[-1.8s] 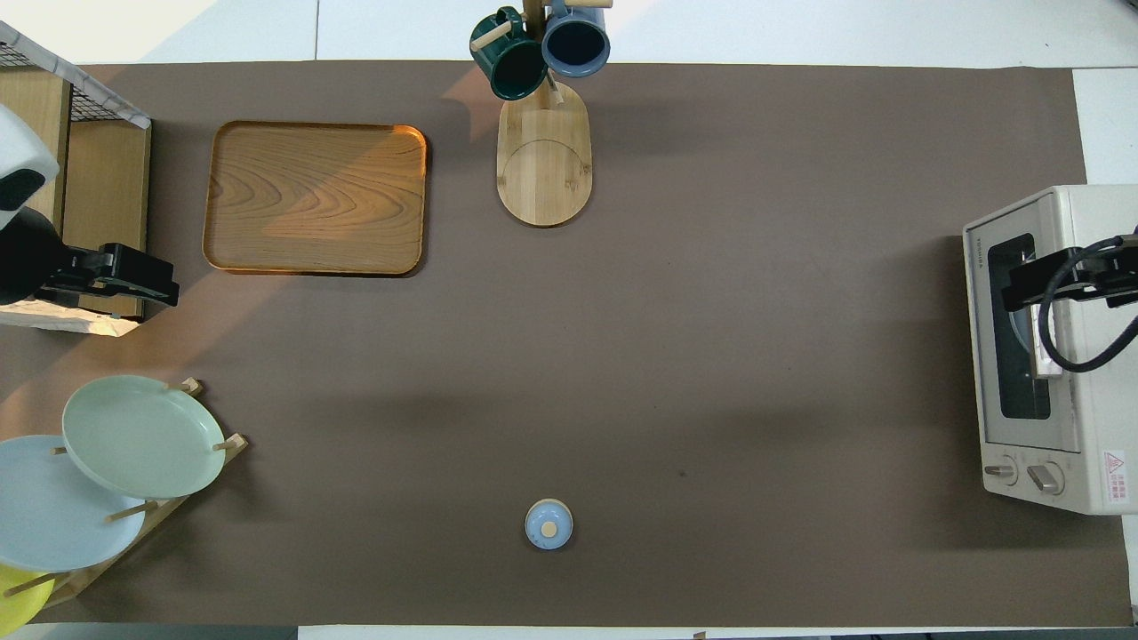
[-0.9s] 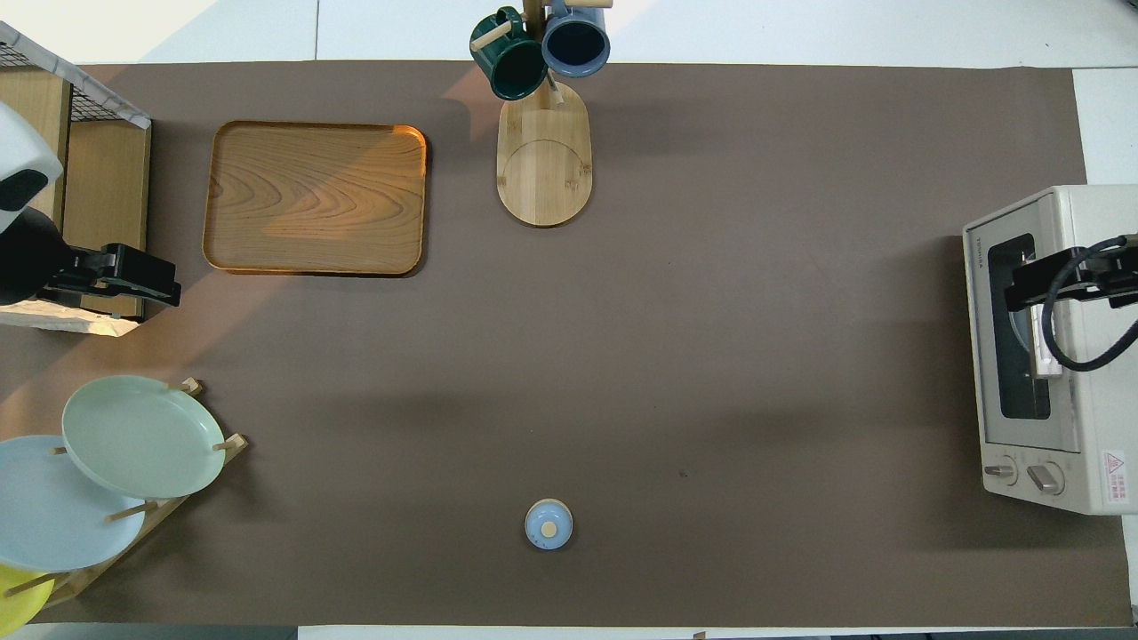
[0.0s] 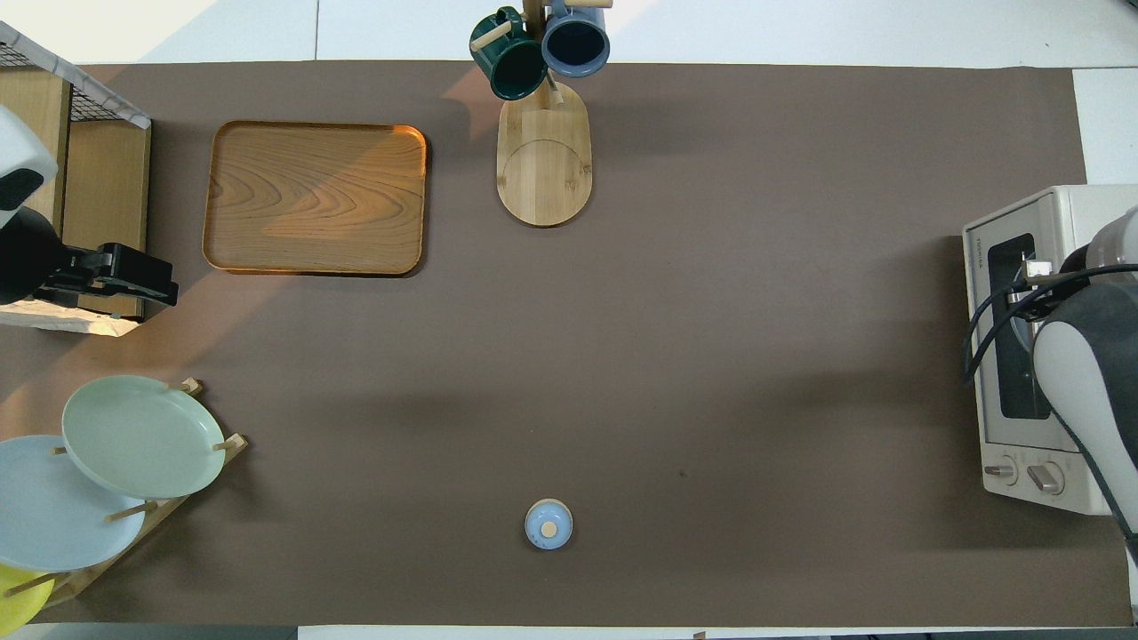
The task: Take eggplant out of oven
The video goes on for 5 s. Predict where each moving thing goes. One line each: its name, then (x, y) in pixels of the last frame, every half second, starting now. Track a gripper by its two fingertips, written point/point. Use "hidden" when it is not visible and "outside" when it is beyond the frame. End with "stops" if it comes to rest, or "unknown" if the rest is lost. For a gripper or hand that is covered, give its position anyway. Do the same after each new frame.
toaster oven door: (1021, 324) (1021, 324) (982, 326) (946, 329) (934, 331) (924, 334) stops
light blue plate: (1021, 308) (1021, 308) hidden hidden hidden (1021, 308) (1021, 308) (1015, 308) (1005, 308) (975, 304) (880, 299)
robot's left gripper: (164, 292)/(70, 295) (165, 293)/(72, 296) (163, 293)/(69, 296) (163, 288)/(69, 292) (162, 280)/(68, 284) (163, 278)/(68, 282) (164, 277)/(70, 280) (164, 275)/(70, 279) (167, 273)/(75, 277) (175, 271)/(84, 274) (186, 274)/(96, 277)
robot's right gripper: (1032, 315)/(1031, 315) (1038, 322)/(1037, 322) (989, 323)/(988, 323) (886, 326)/(885, 326) (870, 323)/(870, 323) (847, 335)/(846, 335) (805, 338)/(804, 338) (938, 325)/(892, 328) (959, 324)/(918, 331) (938, 331)/(936, 331) (779, 321)/(777, 322)

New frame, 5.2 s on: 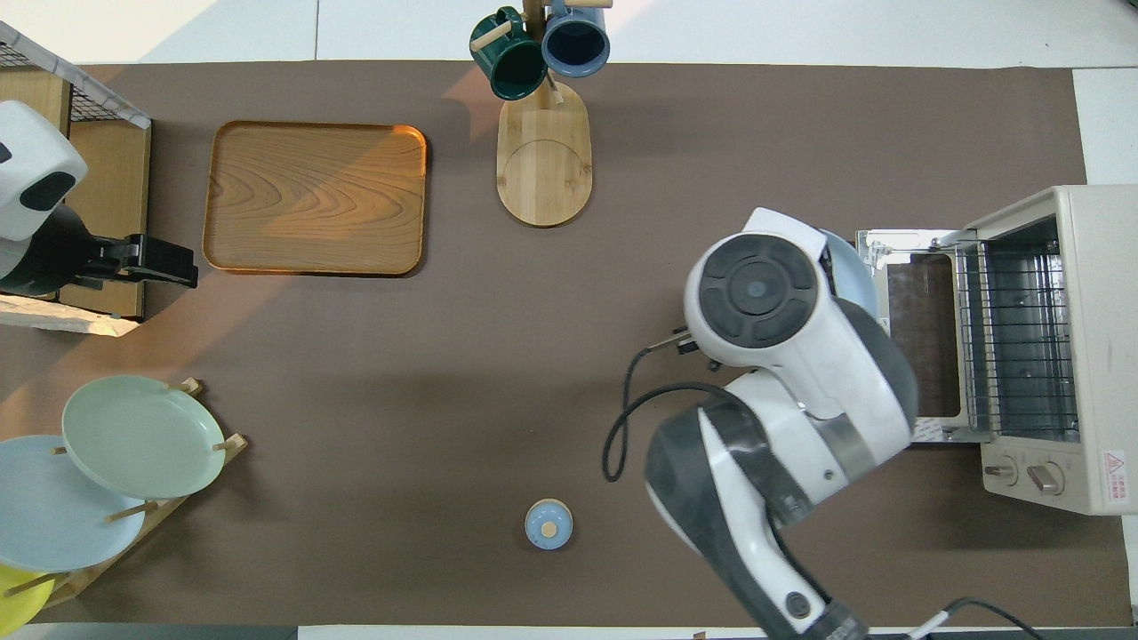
toaster oven door: (921, 336) (921, 336) (921, 336) (921, 336) (921, 336) (921, 336) (924, 335) (1004, 325) (1020, 324) stops
light blue plate: (809, 297) (558, 315) (549, 322) stops
dark purple eggplant: hidden (583, 313) hidden hidden (542, 325) (542, 325) (542, 325) (542, 325) (542, 324) (481, 265) (363, 212)
robot's left gripper: (183, 273)/(94, 277) (177, 269)/(88, 274) (178, 268)/(90, 273) (207, 261)/(125, 267) (394, 270)/(320, 273) (543, 322)/(475, 320) (570, 336)/(507, 331) (575, 336)/(515, 332) (559, 327)/(532, 326) (514, 282)/(495, 283) (362, 205)/(343, 209)
robot's right gripper: (672, 332)/(670, 332) (496, 331)/(495, 331) (489, 327)/(463, 326) (622, 274)/(621, 274) (821, 306)/(821, 306) (840, 326)/(840, 326) (856, 323)/(856, 323) (1011, 300)/(1011, 300) (1061, 299)/(1042, 304) (1103, 289)/(1025, 303) (1107, 278)/(1011, 290)

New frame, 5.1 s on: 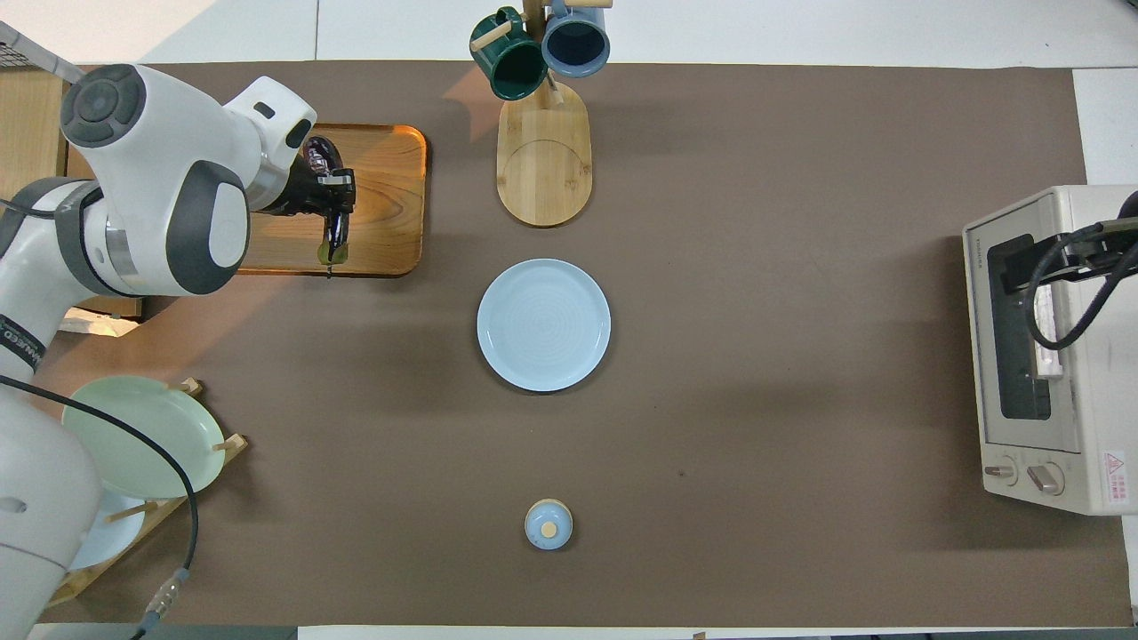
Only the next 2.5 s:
robot's left gripper: (343, 201)/(324, 205) (329, 191)/(312, 194) (331, 180)/(277, 185) (254, 176)/(184, 185) (162, 238)/(72, 251) (161, 330)/(67, 342)
robot's right gripper: (1102, 269)/(1007, 282) (1101, 280)/(1004, 291) (1104, 288)/(1007, 297) (1113, 305)/(1013, 308) (1131, 301)/(1031, 300) (1114, 300)/(1016, 300)

